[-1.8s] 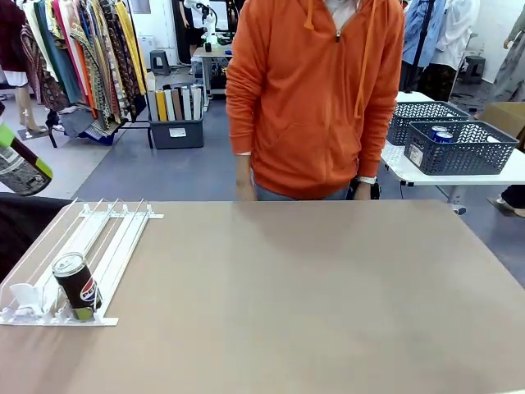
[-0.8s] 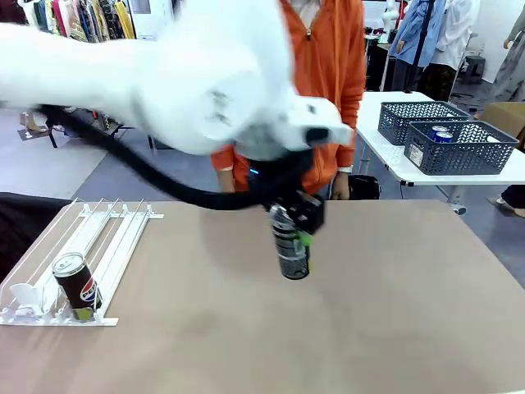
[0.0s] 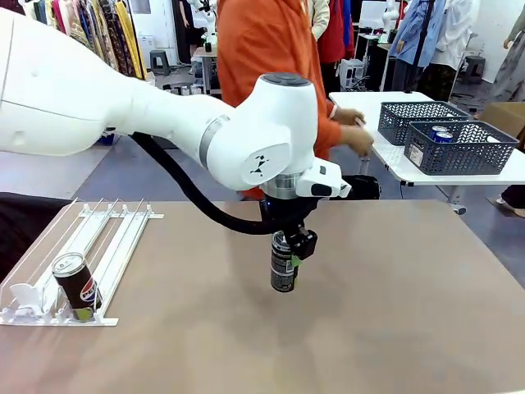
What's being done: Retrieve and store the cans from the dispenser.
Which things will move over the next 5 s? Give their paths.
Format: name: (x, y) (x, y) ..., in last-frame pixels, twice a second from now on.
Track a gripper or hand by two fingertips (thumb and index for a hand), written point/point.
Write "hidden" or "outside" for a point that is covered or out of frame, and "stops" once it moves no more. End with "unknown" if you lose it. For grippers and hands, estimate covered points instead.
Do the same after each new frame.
black Pepsi can: (284, 262) (278, 268) (278, 270) stops
dark gray perforated basket: (425, 123) (425, 123) (418, 160) (412, 197) (411, 227) (418, 242) stops
human hand on the left: (369, 139)/(370, 148) (405, 119)/(409, 126) (383, 138)/(386, 150) (360, 158)/(362, 174) (349, 175)/(349, 193) (334, 189)/(332, 203) (262, 199)/(257, 210) (259, 206)/(253, 214) (262, 211)/(256, 220) (274, 224)/(270, 236) (287, 238)/(284, 253)
human hand on the right: (363, 117)/(363, 125) (386, 99)/(389, 105) (395, 126)/(405, 132) (403, 153)/(420, 159) (410, 172)/(430, 176) (401, 180)/(416, 184) (349, 197)/(353, 207) (352, 204)/(357, 213) (355, 208)/(360, 217) (345, 207)/(350, 216) (335, 206)/(341, 215)
robot's left gripper: (297, 263)/(280, 245) (290, 269)/(274, 253) (292, 270)/(270, 247) (278, 215)/(247, 191) (133, 166)/(101, 173) outside/(11, 193) (2, 160)/(11, 196) outside/(7, 197) outside/(7, 197) (56, 215)/(26, 229) (53, 243)/outside

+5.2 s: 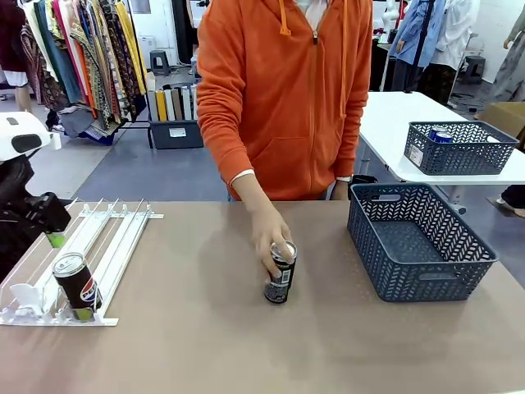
black Pepsi can: (280, 273) (358, 229) (404, 207) (404, 214) stops
black Pepsi can: (78, 286) (78, 286) (78, 286) (78, 286) (78, 286) (73, 270) (60, 228) (47, 185) (91, 188) (136, 191) (180, 209)
human hand on the left: (292, 243)/(290, 259) (376, 202)/(371, 220) (424, 183)/(417, 201) (378, 174)/(369, 187) (294, 176)/(287, 184) (254, 197)/(248, 203) (252, 199)/(246, 206) (249, 201)/(243, 209) (243, 203)/(237, 211) (237, 205)/(232, 213) (236, 206)/(230, 214)
human hand on the right: (331, 206)/(337, 215) (332, 201)/(339, 209) (337, 197)/(343, 204) (344, 199)/(349, 207) (350, 206)/(356, 214) (353, 208)/(358, 217) (349, 206)/(354, 215) (345, 204)/(350, 213) (336, 204)/(341, 213) (327, 203)/(332, 213) (324, 202)/(330, 212)
robot's left gripper: (57, 244)/(4, 240) (86, 257)/(40, 252) (101, 280)/(57, 277) (102, 277)/(58, 274) (93, 280)/(51, 277) (89, 281)/(60, 279) (85, 262)/(54, 260) (61, 181)/(25, 180) (70, 197)/(36, 196) (121, 190)/(91, 189) (280, 234)/(255, 230)

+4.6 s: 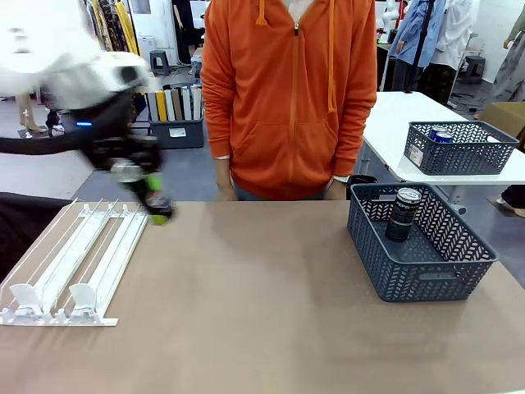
black Pepsi can: (144, 191) (189, 213) (233, 235) (260, 249) (262, 252) (262, 252) (262, 252) (271, 249) (317, 233) (362, 217) (372, 214)
human hand on the left: (236, 205)/(231, 213) (236, 206)/(230, 214) (236, 207)/(230, 215) (236, 208)/(230, 216) (238, 209)/(232, 218) (245, 204)/(240, 212) (273, 194)/(268, 205) (283, 223)/(272, 244) (330, 211)/(321, 229) (377, 199)/(370, 215) (300, 185)/(294, 194)
human hand on the right: (325, 203)/(331, 213) (324, 202)/(330, 212) (322, 201)/(329, 211) (323, 201)/(329, 211) (325, 201)/(331, 211) (326, 203)/(333, 213) (328, 204)/(334, 213) (331, 202)/(337, 212) (335, 201)/(341, 211) (340, 200)/(345, 209) (349, 202)/(355, 211)
robot's left gripper: (160, 188)/(133, 186) (283, 244)/(259, 238) (274, 248)/(251, 238) (274, 248)/(251, 239) (278, 251)/(250, 239) (282, 233)/(247, 220) (231, 160)/(199, 166) (71, 171)/(66, 205) (56, 181)/(53, 217) stops

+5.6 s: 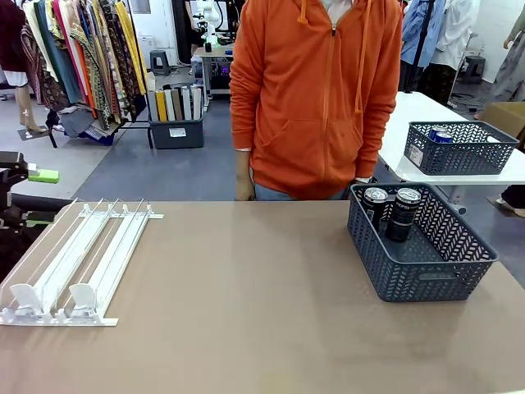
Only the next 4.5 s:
black Pepsi can: (404, 214) (404, 214) (400, 212) (401, 177) (418, 102) (405, 82) (405, 99) (404, 116) stops
black Pepsi can: (372, 214) (372, 214) (369, 213) (378, 181) (408, 108) (412, 89) (412, 106) (412, 122) stops
dark gray perforated basket: (418, 242) (418, 242) (416, 239) (424, 197) (452, 107) (431, 84) (430, 102) (428, 120) stops
human hand on the left: (253, 200)/(248, 208) (291, 196)/(286, 209) (347, 185)/(346, 209) (368, 161)/(372, 188) (408, 95)/(418, 111) (415, 80)/(423, 89) (387, 123)/(390, 133) (360, 165)/(356, 177) (269, 201)/(263, 211) (231, 208)/(225, 217)
human hand on the right: (351, 204)/(357, 213) (378, 190)/(389, 197) (407, 176)/(423, 182) (404, 151)/(413, 155) (408, 80)/(414, 84) (386, 66)/(392, 71) (371, 112)/(375, 120) (356, 157)/(358, 168) (336, 197)/(341, 205) (330, 205)/(336, 214)

